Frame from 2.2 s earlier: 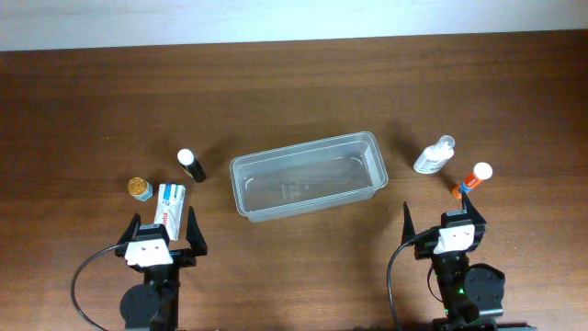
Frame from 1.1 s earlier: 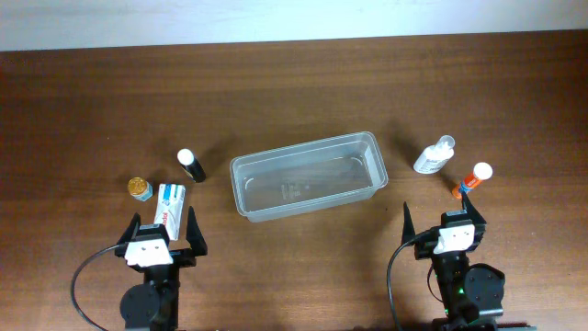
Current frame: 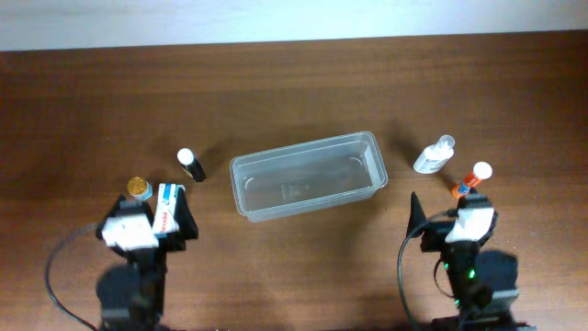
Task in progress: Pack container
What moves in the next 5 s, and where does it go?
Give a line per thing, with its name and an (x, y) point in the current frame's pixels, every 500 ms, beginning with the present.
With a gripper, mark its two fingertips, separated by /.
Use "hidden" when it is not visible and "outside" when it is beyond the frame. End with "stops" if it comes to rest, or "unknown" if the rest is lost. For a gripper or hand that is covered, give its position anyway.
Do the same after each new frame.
white bottle with clear cap: (435, 155) (435, 155) (435, 155) (434, 155) (434, 154) (422, 148) (366, 155) (361, 163) stops
robot's left gripper: (126, 196)/(179, 189) (139, 143)/(190, 138) (160, 153)/(206, 148) stops
robot's right gripper: (415, 194)/(464, 190) (421, 149)/(474, 146) (425, 137)/(468, 141) (424, 146)/(448, 148) (432, 146)/(440, 147) (417, 132)/(426, 131) (358, 147)/(366, 145) (341, 153)/(371, 144) (445, 113)/(499, 123) (456, 169)/(499, 188) (462, 177)/(481, 185)

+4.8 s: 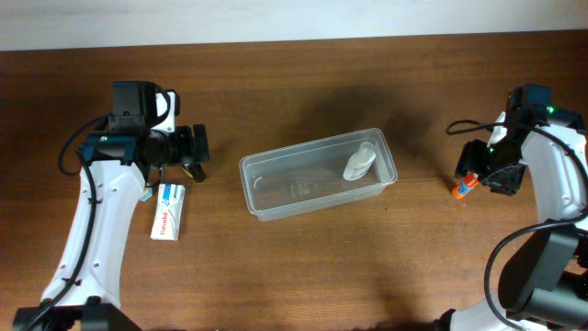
orange tube with white cap: (472, 180) (472, 180) (471, 175) (398, 146) (380, 164) (380, 169) stops
dark bottle with white cap: (191, 165) (191, 165) (191, 165) (191, 165) (191, 165) (191, 165) (191, 165) (191, 166) (191, 166) (226, 146) (306, 157)
robot's left gripper: (160, 149)/(205, 144) (160, 149)/(206, 144) (160, 149)/(206, 144) (160, 149)/(206, 144) (160, 149)/(206, 144) (160, 149)/(206, 144) (157, 153)/(201, 145) (173, 166)/(196, 159) (179, 159)/(189, 155) (219, 113)/(230, 113) (313, 133)/(323, 136)
robot's right gripper: (457, 175)/(485, 187) (466, 178)/(477, 183) (465, 169)/(476, 172) (399, 152)/(411, 150) (379, 167)/(389, 165) (372, 174)/(397, 169) (450, 124)/(500, 136) (451, 142)/(498, 156) stops

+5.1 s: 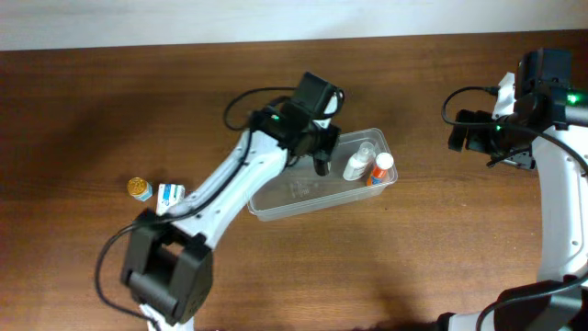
dark bottle with white cap: (322, 159) (324, 173) stops
white Panadol box: (168, 212) (168, 212) (168, 212) (168, 212) (168, 212) (177, 200) (196, 147) (275, 151) (290, 177) (286, 181) (286, 182)
robot's left gripper: (320, 137)/(331, 140) (319, 145)/(341, 155) (252, 98)/(297, 111) (127, 174)/(174, 155) (152, 219)/(194, 206) (169, 221)/(185, 217) (176, 165)/(189, 163) (283, 144)/(294, 153) (280, 152)/(299, 170) (166, 126)/(201, 127) (113, 183)/(144, 169)

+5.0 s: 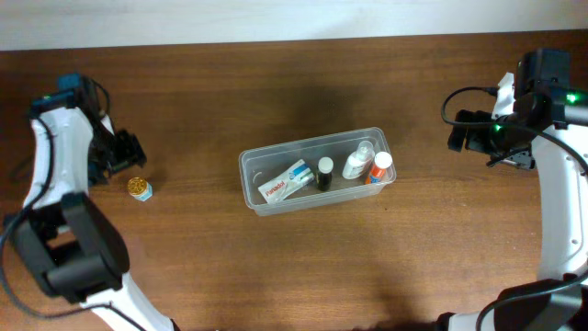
small jar with gold lid: (140, 189) (140, 190) (140, 191) (176, 165) hidden hidden hidden (259, 177) stops
robot's left gripper: (109, 179)/(141, 164) (131, 200)/(154, 189) (135, 199)/(151, 192) (173, 169)/(191, 165) (261, 155)/(279, 160) (268, 169)/(284, 175) (260, 169)/(283, 178) (240, 129)/(270, 136) (131, 111)/(179, 93) (130, 133)/(178, 114) (168, 182)/(221, 177)
robot's right gripper: (450, 142)/(498, 155) (450, 142)/(498, 155) (450, 142)/(498, 155) (450, 142)/(498, 155) (450, 142)/(498, 155) (450, 143)/(498, 156) (450, 143)/(498, 156) (450, 143)/(498, 156) (418, 126)/(465, 126) (416, 137)/(463, 135) (425, 202)/(475, 203)

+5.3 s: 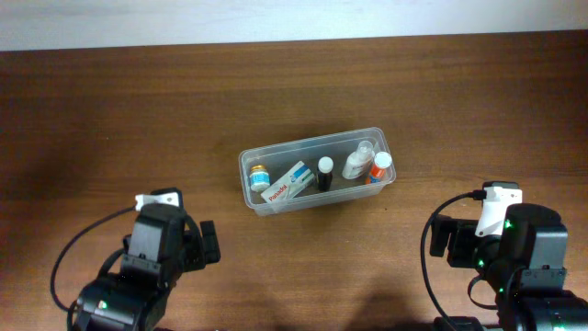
robot's left gripper: (158, 237)/(209, 228) (157, 244)/(208, 234) (157, 244)/(208, 234) (157, 244)/(208, 235) (157, 244)/(208, 235) (157, 244)/(208, 235) (148, 252)/(199, 241) (133, 221)/(186, 216) (144, 212)/(196, 212) stops
robot's right gripper: (434, 217)/(486, 220) (434, 217)/(486, 220) (430, 229)/(481, 230) (423, 194)/(473, 190) (412, 201)/(459, 198) stops

